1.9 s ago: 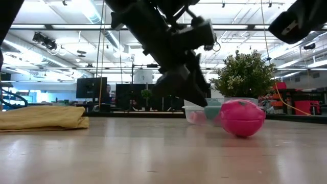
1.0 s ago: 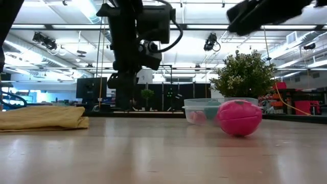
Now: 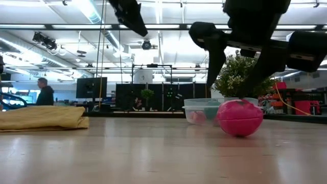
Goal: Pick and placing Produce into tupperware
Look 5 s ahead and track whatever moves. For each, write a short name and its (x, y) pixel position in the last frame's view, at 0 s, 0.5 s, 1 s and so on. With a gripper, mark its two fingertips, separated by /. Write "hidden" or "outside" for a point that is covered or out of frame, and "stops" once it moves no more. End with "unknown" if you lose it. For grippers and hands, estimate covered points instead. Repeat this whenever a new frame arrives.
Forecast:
pink toy dragon fruit: (240, 118) (239, 118) (238, 118) (236, 119) (244, 119) (243, 120) (247, 120) (253, 120) (252, 120) (251, 120) (243, 120)
robot's left gripper: (145, 35)/(147, 34) (139, 40)/(141, 39) (140, 38)/(141, 36) (140, 38)/(141, 36) (140, 38)/(141, 36) (140, 38)/(141, 36) (140, 38)/(141, 36) (139, 38)/(140, 37) (139, 39)/(141, 36) (138, 34)/(139, 31) (136, 26)/(137, 21)
robot's right gripper: (239, 97)/(208, 86) (257, 97)/(220, 87) (243, 115)/(211, 104) (256, 118)/(218, 104) (261, 119)/(219, 105) (257, 118)/(216, 104) (256, 117)/(217, 102) (244, 79)/(219, 70) (253, 21)/(241, 44) (250, 59)/(250, 80) (248, 78)/(251, 99)

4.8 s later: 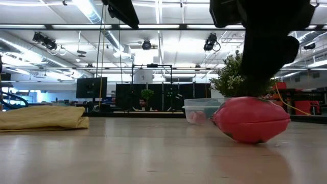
pink toy dragon fruit: (250, 120) (233, 120) (221, 119) (213, 118) (209, 118) (207, 118) (206, 117) (198, 103) (210, 79) (209, 79) (205, 100)
robot's left gripper: (137, 29)/(138, 25) (135, 23)/(135, 17) (134, 22)/(134, 16) (134, 22)/(134, 16) (135, 22)/(134, 16) (134, 22)/(134, 16) (135, 22)/(134, 16) (135, 22)/(134, 16) (134, 22)/(134, 16) (133, 23)/(133, 17) (129, 26)/(130, 19)
robot's right gripper: (246, 73)/(250, 91) (258, 126)/(258, 133) (247, 114)/(244, 121) (224, 115)/(219, 118) (215, 115)/(212, 116) (216, 115)/(211, 116) (214, 114)/(210, 115) (208, 105)/(207, 108) (216, 70)/(218, 67) (216, 80)/(220, 76) (199, 84)/(206, 81)

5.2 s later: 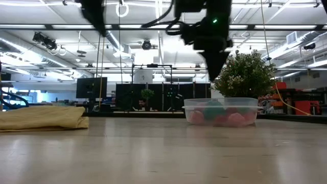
robot's left gripper: (109, 36)/(109, 31) (62, 14)/(64, 8) outside outside outside outside (93, 5)/outside (102, 28)/(99, 18) (99, 41)/(95, 32) (99, 44)/(95, 36) (92, 75)/(90, 69)
robot's right gripper: (212, 81)/(216, 78) (256, 1)/(260, 8) (277, 5)/(272, 19) outside outside/(253, 4) outside outside/(259, 10) (259, 33)/(246, 47) (258, 46)/(246, 57) (260, 47)/(247, 58) (263, 61)/(251, 73)

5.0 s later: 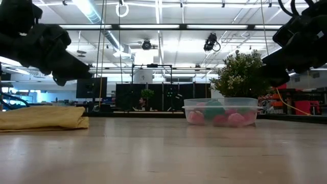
robot's left gripper: (92, 75)/(90, 69) (93, 74)/(90, 70) (93, 75)/(89, 71) (93, 62)/(90, 57) (87, 31)/(82, 21) (86, 26)/(81, 16) (86, 30)/(82, 20) (88, 36)/(84, 27) (88, 37)/(84, 28) (88, 36)/(84, 28) (88, 49)/(84, 43)
robot's right gripper: (263, 61)/(251, 73) (260, 56)/(250, 69) (260, 56)/(250, 69) (267, 72)/(256, 83) (268, 74)/(257, 85) (268, 75)/(257, 86) (269, 83)/(259, 92) (269, 82)/(259, 91) stops

